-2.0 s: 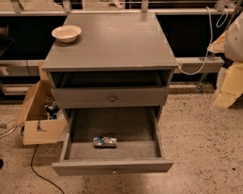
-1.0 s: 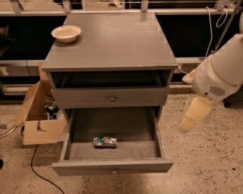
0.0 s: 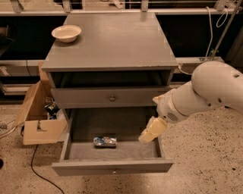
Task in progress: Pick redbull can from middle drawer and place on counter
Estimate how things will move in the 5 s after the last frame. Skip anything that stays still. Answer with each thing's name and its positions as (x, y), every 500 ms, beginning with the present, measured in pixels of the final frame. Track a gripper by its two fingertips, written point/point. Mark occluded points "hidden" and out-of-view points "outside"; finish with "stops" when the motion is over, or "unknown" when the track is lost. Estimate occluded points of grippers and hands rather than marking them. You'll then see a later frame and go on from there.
crushed redbull can: (105, 142) (105, 142) (105, 142) (105, 142) (105, 142) (105, 142) (105, 142) (105, 142) (105, 142) (109, 140) (115, 134)
robot gripper with yellow fingers: (140, 141)/(153, 100) (137, 141)/(149, 101) (129, 143)/(138, 106) (118, 145)/(125, 111) (114, 147)/(121, 115) (111, 149)/(116, 118) (107, 152)/(108, 122) (104, 153)/(105, 126) (103, 149)/(103, 135) (105, 146)/(106, 134) (111, 140)/(111, 128)

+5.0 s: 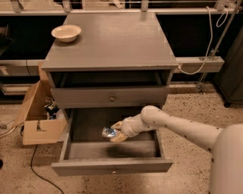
crushed redbull can: (115, 134) (123, 124) (126, 117) (126, 110) (125, 90) (129, 69) (129, 67) (129, 51) (133, 33) stops
robot gripper with yellow fingers: (111, 140)/(111, 128) (119, 132)/(118, 118) (121, 124)/(120, 110) (121, 117)/(120, 103) (121, 98)/(119, 81) (123, 79)/(122, 61) (123, 77)/(123, 59) (123, 60)/(124, 44) (126, 40)/(128, 28) stops

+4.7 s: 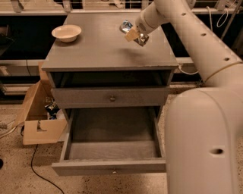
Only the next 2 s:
crushed redbull can: (134, 33) (133, 34) (131, 36) (129, 41) (128, 46)
robot gripper with yellow fingers: (126, 39)/(130, 28) (125, 39)/(129, 29) (123, 40)/(127, 29) (122, 41)/(128, 28) (125, 41)/(133, 23)

